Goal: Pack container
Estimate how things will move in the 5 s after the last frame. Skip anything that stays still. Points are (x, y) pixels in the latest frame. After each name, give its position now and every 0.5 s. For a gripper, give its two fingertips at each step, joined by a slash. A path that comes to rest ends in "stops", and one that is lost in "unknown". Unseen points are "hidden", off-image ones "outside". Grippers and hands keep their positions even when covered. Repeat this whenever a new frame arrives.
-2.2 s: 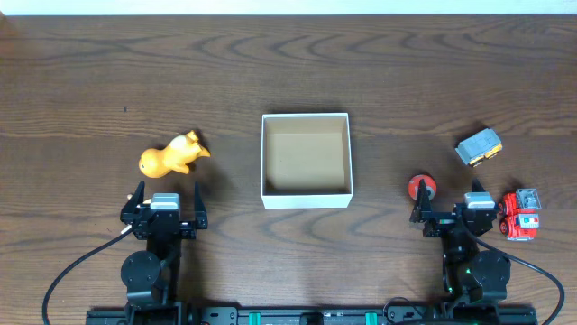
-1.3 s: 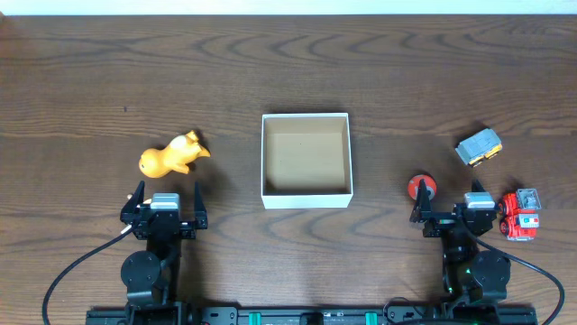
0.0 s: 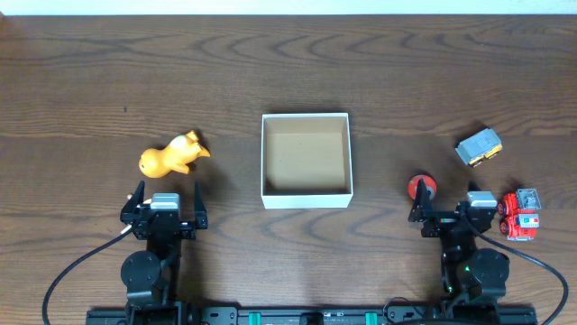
grey and yellow toy truck: (479, 147) (479, 147) (479, 147) (479, 147) (479, 147) (479, 148) (479, 148) (463, 146) (392, 133) (334, 122) hidden
robot's left gripper: (144, 183)/(194, 184) (146, 190)/(194, 186) (140, 206)/(191, 197) (144, 202)/(194, 192) (144, 198)/(194, 188) stops
robot's right gripper: (421, 180)/(468, 181) (427, 174)/(476, 176) (455, 141)/(505, 157) (478, 121)/(517, 151) (464, 129)/(499, 157) (468, 136)/(491, 155) (472, 140)/(487, 153) (468, 139)/(484, 150) (408, 103)/(431, 108) (318, 141)/(340, 142) (318, 153)/(338, 155)

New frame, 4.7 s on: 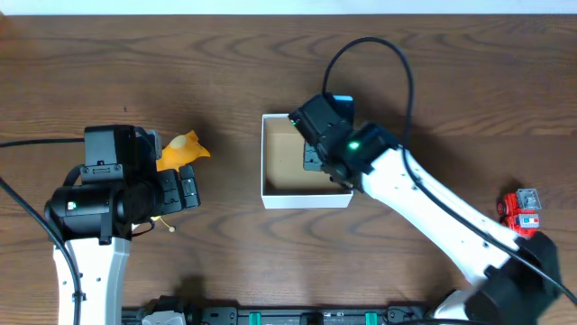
robot's right gripper: (316, 149)/(337, 151) (322, 149)/(341, 152) (315, 147)/(349, 149) (315, 147)/(317, 146) (290, 143)/(290, 143) (294, 149)/(294, 149) (313, 156)/(313, 156) (319, 155)/(319, 155) (306, 159)/(316, 156) (431, 114)/(486, 127) (534, 167)/outside

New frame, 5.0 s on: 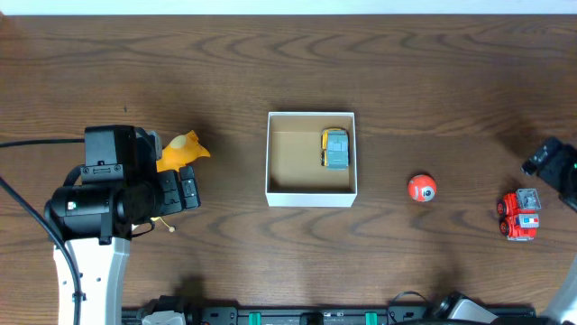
red toy fire truck: (519, 215) (519, 215) (519, 215) (519, 215) (518, 216) (517, 213) (517, 201) (464, 146) (359, 114) hidden (306, 143)
robot's right gripper: (534, 167)/outside (522, 178)/(570, 205) (508, 190)/(556, 207) (505, 201)/(547, 217) (507, 207)/(532, 217) (511, 206)/(533, 215) (509, 189)/(530, 199) (462, 119)/(486, 122) (350, 112)/(373, 113) (307, 115)/(329, 115) (298, 137)/(318, 138)

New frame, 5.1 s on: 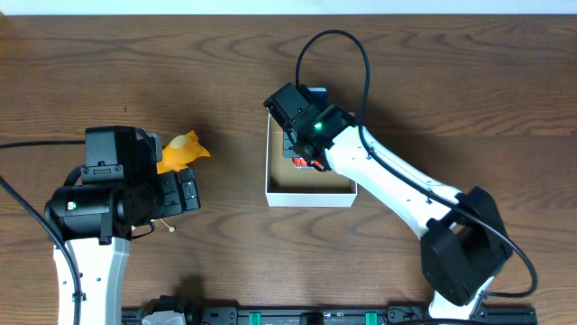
red toy fire truck: (306, 143) (307, 149) (304, 150) (304, 147) (308, 148) (312, 151) stops
robot's right gripper: (297, 139)/(317, 140) (298, 146)/(317, 147) (294, 145)/(320, 146) (296, 139)/(312, 139) (301, 139)/(317, 139) (303, 141)/(323, 143) (298, 142)/(324, 144) (317, 133)/(318, 133) (374, 115)/(414, 125) (406, 145)/(454, 166) (403, 173)/(444, 194)

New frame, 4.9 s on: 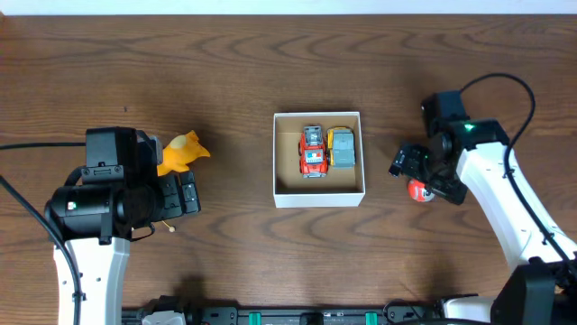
robot's right gripper: (399, 172)/(441, 192) (405, 179)/(445, 197) (402, 173)/(442, 189) (407, 181)/(446, 196) (413, 184)/(444, 196) (422, 191)/(433, 195) (417, 188)/(429, 192) (354, 125)/(368, 125) (296, 144)/(309, 140) (285, 145)/(297, 142) (280, 144)/(306, 136)

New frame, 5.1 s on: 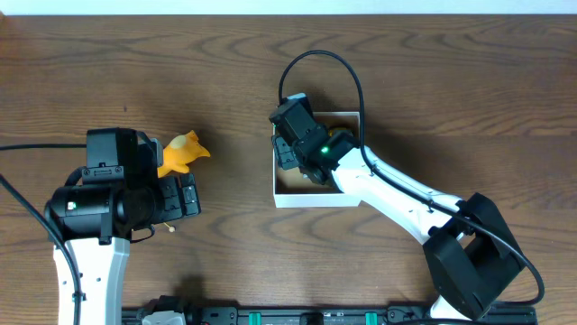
robot's left gripper: (145, 206)/(194, 196) (145, 206)/(194, 196) (145, 206)/(194, 196) (143, 204)/(193, 193) (119, 202)/(171, 195) (102, 221)/(153, 205) (93, 216)/(143, 199) (116, 217)/(160, 218) (111, 209)/(153, 216) (117, 209)/(156, 216) (128, 219)/(159, 224)
robot's right gripper: (281, 143)/(308, 135) (279, 141)/(311, 133) (287, 143)/(314, 136) (428, 109)/(478, 132) (445, 141)/(490, 166) (441, 143)/(486, 166) (441, 144)/(486, 166) stops

